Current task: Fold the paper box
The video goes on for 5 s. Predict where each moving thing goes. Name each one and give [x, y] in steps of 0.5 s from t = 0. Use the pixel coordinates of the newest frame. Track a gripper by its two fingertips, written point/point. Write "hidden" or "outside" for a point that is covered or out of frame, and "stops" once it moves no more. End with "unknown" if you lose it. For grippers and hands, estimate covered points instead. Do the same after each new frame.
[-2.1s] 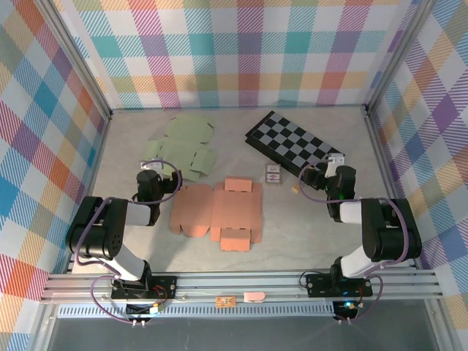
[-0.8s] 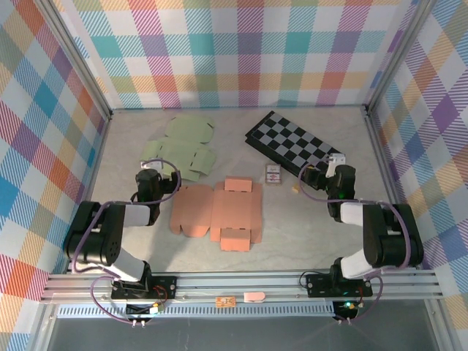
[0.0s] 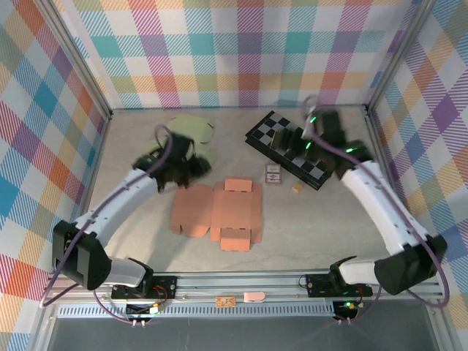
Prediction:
salmon pink paper box: [221, 212] [221, 212] [222, 211] [224, 210] [226, 209] [228, 205] [226, 195] [224, 195] [223, 191] [222, 188] [225, 180]
robot's left gripper: [196, 175]/[206, 168] [207, 240]/[220, 232] [219, 240]/[229, 233] [224, 234]/[233, 228] [229, 233]/[232, 231] [232, 222]/[232, 222] [229, 209]/[229, 209] [229, 210]/[229, 210] [226, 205]/[226, 205] [225, 187]/[225, 187] [224, 187]/[224, 186]
robot's right gripper: [277, 139]/[295, 147] [262, 205]/[274, 214] [260, 210]/[271, 218] [260, 211]/[269, 219] [260, 211]/[269, 219] [265, 204]/[275, 215] [261, 193]/[270, 207] [253, 190]/[258, 200] [253, 185]/[256, 193] [248, 175]/[253, 189] [249, 174]/[249, 174]

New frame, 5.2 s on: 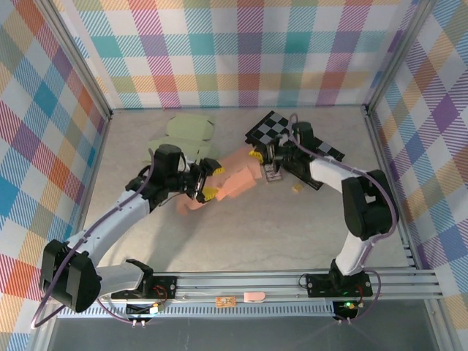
salmon pink paper box: [226, 176] [269, 141] [268, 157] [267, 172] [257, 176] [243, 178] [237, 183] stops
robot's left gripper: [216, 189]/[223, 171] [200, 146]/[212, 133] [209, 167]/[229, 166] [219, 170]/[245, 176] [225, 165]/[239, 169] [218, 169]/[218, 169] [200, 176]/[200, 176] stops
robot's right gripper: [250, 155]/[250, 155] [288, 105]/[288, 105] [274, 138]/[274, 138] [272, 142]/[272, 142] [269, 143]/[269, 143] [260, 140]/[264, 149] [242, 133]/[250, 155] [230, 142]/[234, 156] [229, 143]/[232, 153] [230, 147]/[232, 154] [231, 150]/[231, 150]

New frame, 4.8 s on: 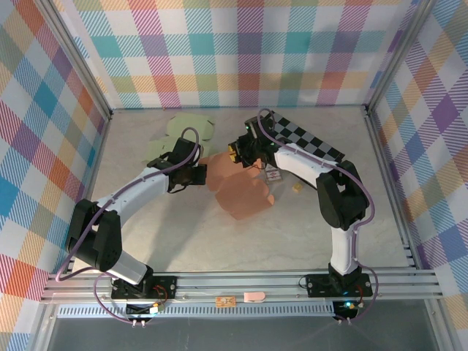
salmon pink paper box: [237, 182] [239, 181] [238, 181] [237, 179] [237, 186] [232, 177] [231, 169] [233, 173] stops
robot's left gripper: [200, 175]/[200, 175] [184, 170]/[202, 164] [208, 152]/[217, 136] [214, 156]/[222, 141] [219, 147]/[225, 132] [173, 158]/[176, 150] [173, 183]/[175, 180] [182, 187]/[185, 185] [192, 188]/[198, 187] [199, 186]/[206, 186] [204, 184]/[210, 184]
robot's right gripper: [230, 149]/[232, 154] [232, 150]/[232, 150] [232, 149]/[232, 149] [231, 148]/[231, 149] [228, 153]/[228, 153] [224, 146]/[224, 146] [222, 156]/[222, 156] stops

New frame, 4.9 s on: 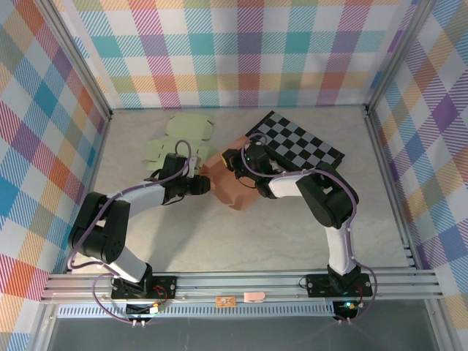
robot's left gripper: [203, 185]/[209, 185] [207, 182]/[213, 182] [205, 177]/[214, 177] [206, 174]/[214, 174] [207, 172]/[215, 171] [208, 172]/[215, 171] [209, 171]/[210, 171] [208, 170]/[209, 170] [204, 169]/[205, 169] [204, 178]/[204, 178] [206, 177]/[207, 177]
robot's right gripper: [221, 154]/[221, 155] [222, 154]/[222, 154] [222, 153]/[222, 153] [222, 152]/[222, 152] [222, 150]/[222, 150] [223, 149]/[223, 150] [223, 149]/[223, 150] [229, 144]/[233, 160] [259, 120]/[271, 138] [244, 132]/[256, 144] [236, 130]/[248, 139]

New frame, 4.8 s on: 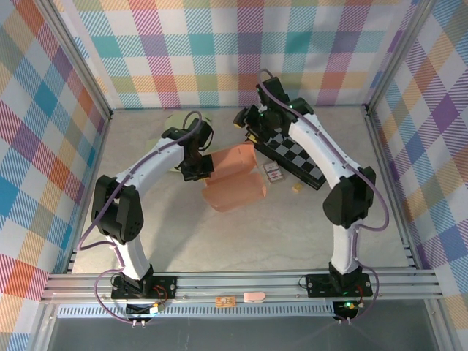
robot's right gripper: [237, 125]/[248, 135] [236, 136]/[248, 144] [229, 142]/[240, 149] [244, 153]/[255, 159] [246, 159]/[249, 160] [256, 154]/[265, 159] [254, 161]/[261, 165] [255, 156]/[261, 161] [253, 154]/[258, 160] [262, 155]/[267, 162] [263, 150]/[265, 157]

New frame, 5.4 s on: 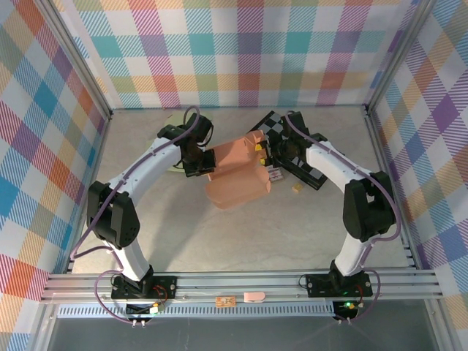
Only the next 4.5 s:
salmon pink paper box: [237, 170] [236, 170] [238, 168] [238, 167] [238, 163] [239, 154] stops
robot's left gripper: [209, 173]/[210, 172] [209, 173]/[210, 173] [211, 171]/[211, 171] [211, 172]/[212, 171] [210, 161]/[211, 160] [220, 151]/[221, 151] [223, 155]/[223, 155] stops
robot's right gripper: [257, 151]/[258, 159] [253, 151]/[255, 159] [255, 146]/[257, 155] [251, 146]/[253, 153] [274, 98]/[278, 108] [281, 122]/[284, 126] [275, 135]/[277, 139] [260, 137]/[263, 138] stops

